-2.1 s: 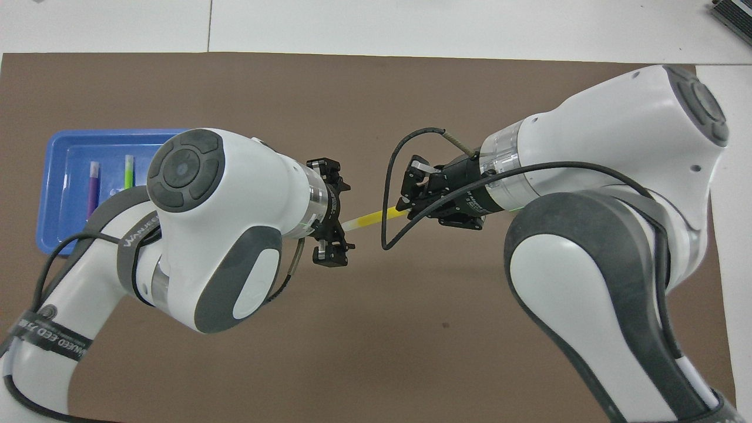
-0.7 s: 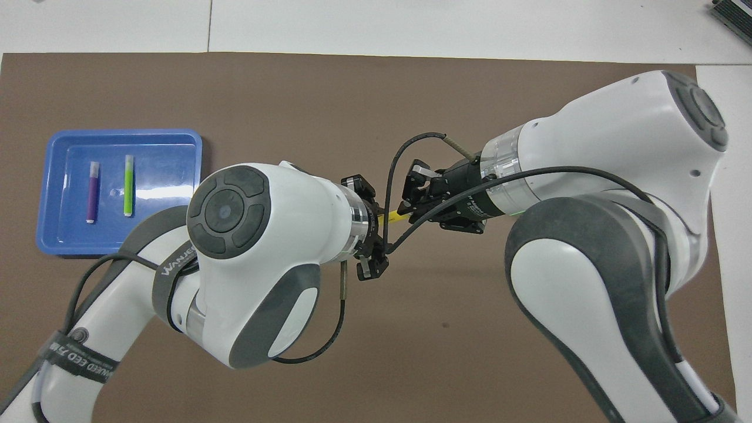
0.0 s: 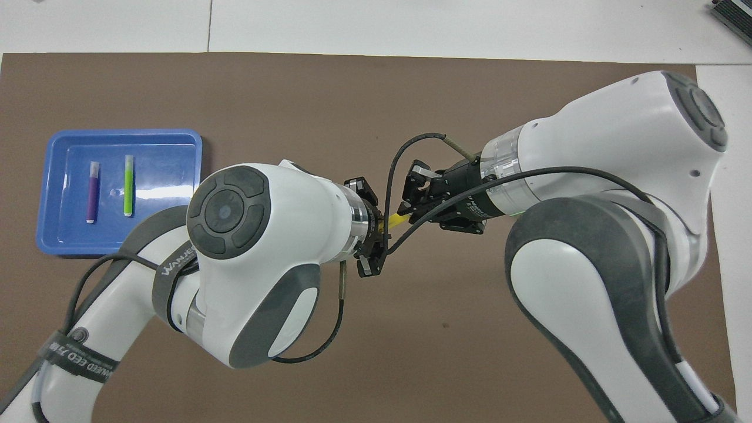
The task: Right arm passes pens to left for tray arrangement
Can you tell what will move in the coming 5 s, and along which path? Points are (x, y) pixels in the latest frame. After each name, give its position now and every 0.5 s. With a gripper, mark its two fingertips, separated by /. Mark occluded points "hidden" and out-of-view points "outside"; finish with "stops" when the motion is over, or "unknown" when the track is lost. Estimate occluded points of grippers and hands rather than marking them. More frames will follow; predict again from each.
yellow pen: (382, 224) (382, 224) (382, 224) (380, 223) (350, 222) (267, 195) (190, 187) (158, 179) (151, 177) (157, 184) (162, 188)
robot's left gripper: (383, 219)/(385, 235) (380, 210)/(385, 243) (381, 215)/(384, 236) (378, 217)/(380, 228) (358, 216)/(357, 227) (278, 191)/(273, 200) (199, 185)/(191, 192) (162, 182)/(154, 185) (155, 179)/(147, 180) (162, 185)/(154, 186) (168, 188)/(161, 189)
robot's right gripper: (411, 216)/(402, 210) (411, 217)/(402, 210) (411, 217)/(402, 210) (410, 220)/(401, 214) (462, 220)/(423, 195) (594, 197)/(540, 186) (671, 192)/(614, 188) (685, 198)/(625, 195) (685, 207)/(625, 204) (685, 213)/(625, 210) (692, 213)/(632, 216)

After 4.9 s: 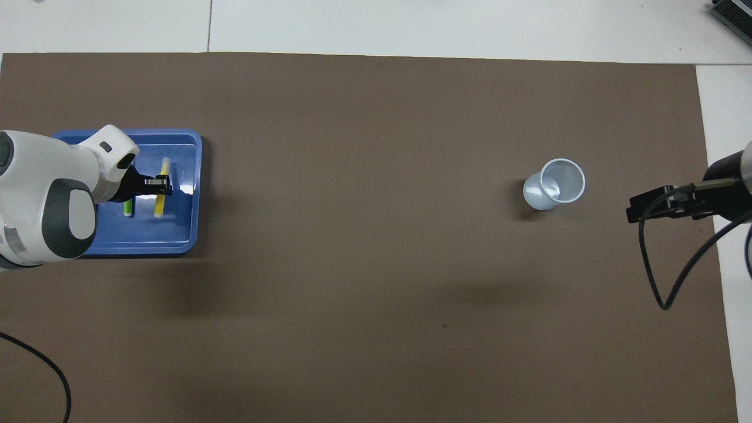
robot's left gripper: (169, 188)/(161, 189) (165, 189)/(158, 190) (165, 188)/(156, 189) (172, 182)/(136, 190) (144, 173)/(101, 182) (106, 180)/(53, 190) (113, 201)/(54, 209) (122, 199)/(61, 205) (127, 171)/(67, 176) stops

